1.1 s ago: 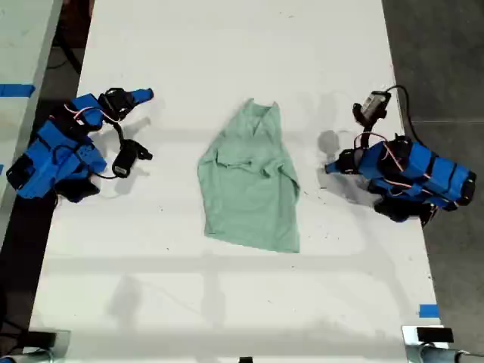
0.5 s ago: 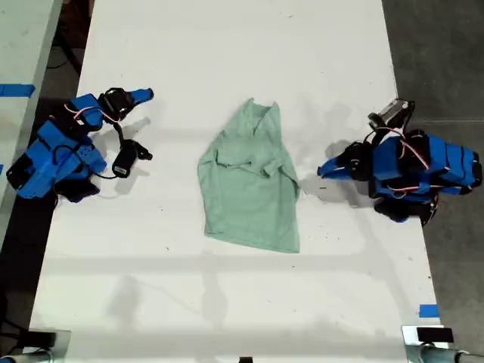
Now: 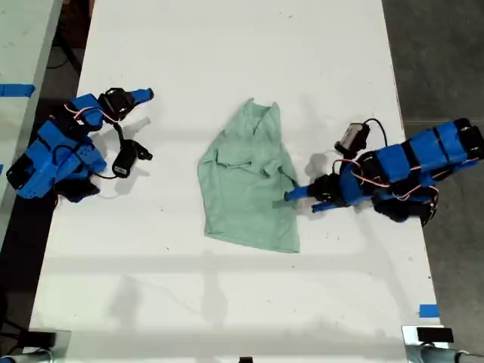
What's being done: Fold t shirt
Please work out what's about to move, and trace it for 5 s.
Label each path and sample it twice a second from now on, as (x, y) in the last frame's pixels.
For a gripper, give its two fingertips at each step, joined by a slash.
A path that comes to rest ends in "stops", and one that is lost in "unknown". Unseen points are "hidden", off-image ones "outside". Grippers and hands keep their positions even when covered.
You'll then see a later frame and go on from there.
robot's right gripper: (310, 208)/(289, 197) (299, 220)/(287, 215) (306, 209)/(305, 209) (255, 209)/(254, 209) (243, 206)/(218, 204) (298, 169)/(297, 169) (324, 166)/(320, 163) (324, 169)/(323, 168) stops

